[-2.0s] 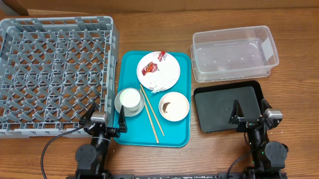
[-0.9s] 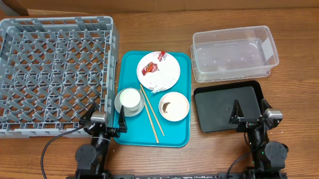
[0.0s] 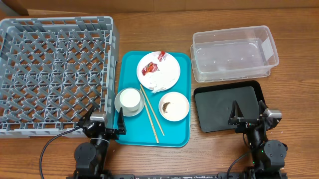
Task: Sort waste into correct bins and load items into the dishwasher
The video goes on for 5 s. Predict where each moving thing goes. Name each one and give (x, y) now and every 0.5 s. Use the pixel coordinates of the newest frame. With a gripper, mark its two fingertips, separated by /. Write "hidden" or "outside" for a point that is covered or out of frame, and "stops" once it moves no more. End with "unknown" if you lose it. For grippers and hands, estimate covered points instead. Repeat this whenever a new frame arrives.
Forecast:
crumpled white napkin: (159, 79) (159, 79) (159, 79) (159, 79) (159, 79) (160, 82) (207, 35) (221, 59) stops
robot's left gripper: (95, 107)/(121, 108) (90, 105)/(117, 105) (89, 103)/(116, 103) (79, 106)/(106, 102) (84, 104)/(109, 101) stops
robot's right gripper: (235, 101)/(259, 102) (230, 92)/(254, 94) (215, 73)/(237, 77) (181, 68)/(206, 65) (154, 70)/(176, 66) (160, 82)/(165, 80) (211, 39)/(216, 39) (195, 33)/(218, 39) (149, 48)/(172, 49) (150, 60)/(169, 64) (149, 68)/(159, 70)

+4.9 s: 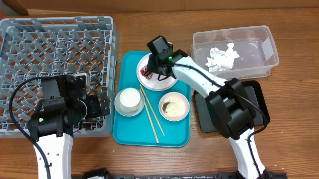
red wrapper: (153, 65) (152, 65) (151, 64) (151, 66) (171, 47) (196, 51) (220, 62) (233, 68) stops
robot's right gripper: (151, 66)/(161, 69) (153, 72)/(154, 72) (151, 67)/(158, 70) (155, 71)/(155, 71) (180, 53)/(180, 53) (224, 49)/(235, 54) (229, 60)/(252, 69) (224, 83)/(247, 90) (158, 97)/(175, 93) (152, 106)/(164, 104) (155, 109)/(164, 107)

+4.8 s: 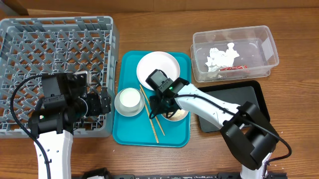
pale pink bowl: (174, 106) (174, 106) (174, 105) (176, 103) (187, 102) (201, 100) (216, 98) (222, 93) (223, 89) (233, 88) (229, 92)
white rice: (174, 107) (174, 107) (174, 106) (176, 105) (188, 106) (205, 107) (221, 108) (227, 108) (227, 108) (225, 106) (225, 105)
robot's right gripper: (154, 110)/(162, 108) (156, 106)/(166, 105) (158, 107)/(163, 106) (164, 107)/(165, 106) (177, 93)/(177, 93) (205, 88)/(205, 88) (217, 89)/(217, 89) (227, 84)/(227, 84) (229, 79)/(229, 80) (236, 78)/(236, 78) (235, 82)/(235, 83)

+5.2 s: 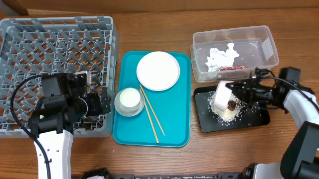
pale pink bowl: (223, 95) (204, 83) (176, 72) (160, 69) (156, 70) (153, 72) stops
white cup: (130, 99) (130, 99) (130, 99) (130, 99) (130, 99) (130, 99) (135, 94) (141, 88) (147, 81) (163, 72) (158, 75)
robot's left gripper: (86, 102)/(111, 98) (86, 102)/(111, 98) (86, 102)/(111, 98) (86, 102)/(111, 98) (86, 102)/(111, 98) (86, 102)/(111, 98) (86, 102)/(111, 98) (86, 102)/(111, 98) (86, 102)/(111, 98) (116, 83)/(135, 84) (148, 73)/(158, 84)
robot's right gripper: (225, 86)/(225, 87) (203, 84)/(203, 84) (161, 73)/(161, 73) (154, 83)/(156, 82) (156, 90)/(162, 85) (142, 90)/(150, 86) (138, 97)/(146, 94) (144, 102)/(146, 101) (153, 86)/(153, 86) (173, 74)/(173, 74) (165, 79)/(165, 79)

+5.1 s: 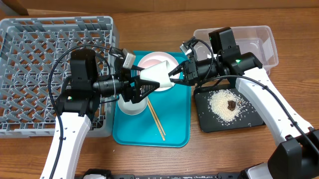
white cup: (157, 75) (155, 78) (156, 76) (121, 75) (80, 87) (64, 97) (65, 102) stops
robot's left gripper: (150, 73)/(159, 84) (155, 74)/(160, 88) (154, 74)/(158, 83) (119, 80)/(129, 81) (67, 96)/(80, 90) (59, 105)/(72, 97) (56, 110)/(78, 96) (67, 85)/(88, 73) (120, 83)/(142, 86) (140, 100)/(154, 105) (144, 105)/(149, 107)
robot's right gripper: (165, 79)/(165, 79) (163, 81)/(163, 81) (162, 80)/(164, 82) (201, 78)/(208, 82) (244, 85)/(253, 89) (244, 87)/(254, 91) stops

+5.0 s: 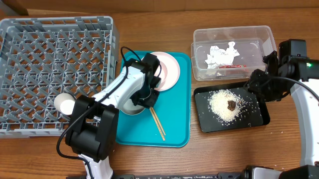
grey bowl: (133, 100) (131, 99) (121, 78) (98, 65) (93, 63) (85, 66) (89, 65) (86, 66) (81, 69) (77, 77) (76, 81)
wooden chopstick: (153, 109) (159, 107) stops
robot's left gripper: (144, 105)/(149, 107) (144, 106)/(145, 106) (137, 81)/(137, 81) (106, 66)/(106, 66) (98, 63)/(98, 63) (90, 65)/(90, 65) (91, 64)/(91, 64) (92, 66)/(92, 66) (82, 75)/(85, 73) (75, 84)/(83, 75) (61, 87)/(74, 73)

